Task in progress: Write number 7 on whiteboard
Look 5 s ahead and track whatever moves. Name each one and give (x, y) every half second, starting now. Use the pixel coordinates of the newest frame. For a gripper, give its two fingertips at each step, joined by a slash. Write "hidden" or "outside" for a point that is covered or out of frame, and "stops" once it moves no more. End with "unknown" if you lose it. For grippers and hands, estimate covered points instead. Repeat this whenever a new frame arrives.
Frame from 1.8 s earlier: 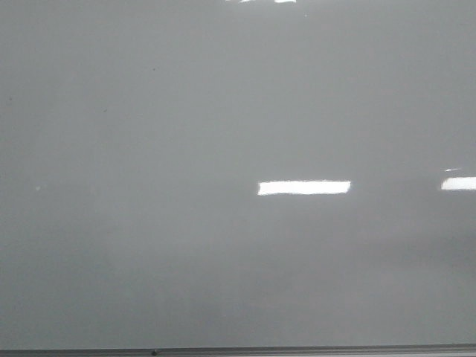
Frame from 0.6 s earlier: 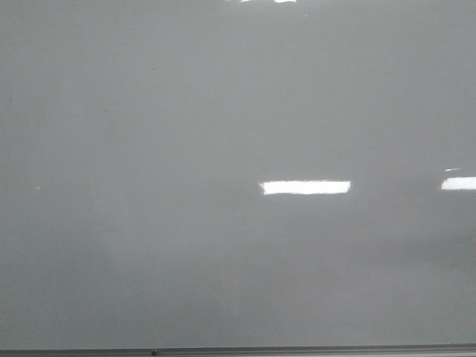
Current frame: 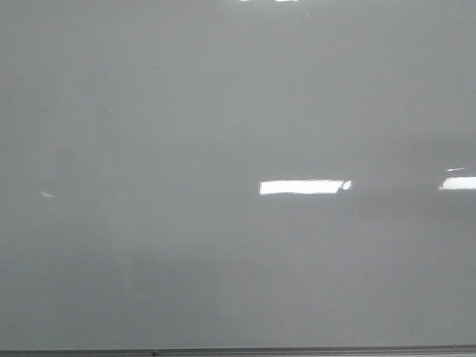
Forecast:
black-capped whiteboard marker with red attachment: hidden hidden hidden hidden hidden hidden hidden (1, 135) (114, 122) (148, 122) (170, 121)
left gripper: outside outside outside outside outside outside outside outside (104, 178)/(92, 137) (145, 178)/(134, 128) (173, 182)/(165, 117)

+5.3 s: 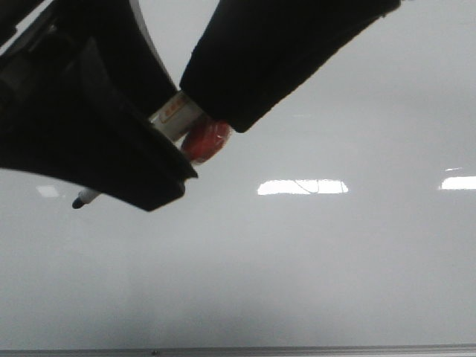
black-capped whiteboard marker with red attachment: (173, 120) (267, 82) (243, 84) (218, 86) (208, 87) (248, 94) (247, 138) (222, 115) (152, 42) (76, 51) (75, 55)
left gripper: (177, 190)/(173, 108) (18, 160)/(46, 100) outside outside outside outside outside outside outside (66, 145)/(56, 62) (63, 141)/(48, 74)
right gripper: (231, 123)/(189, 89) (305, 85)/(279, 61) (272, 85)/(252, 65) (240, 86)/(225, 69) (224, 86)/(213, 72) (266, 93)/(255, 79) (265, 137)/(253, 123) (251, 117)/(229, 96) (211, 43)/(171, 10) (155, 51)/(103, 11) (160, 60)/(100, 15)

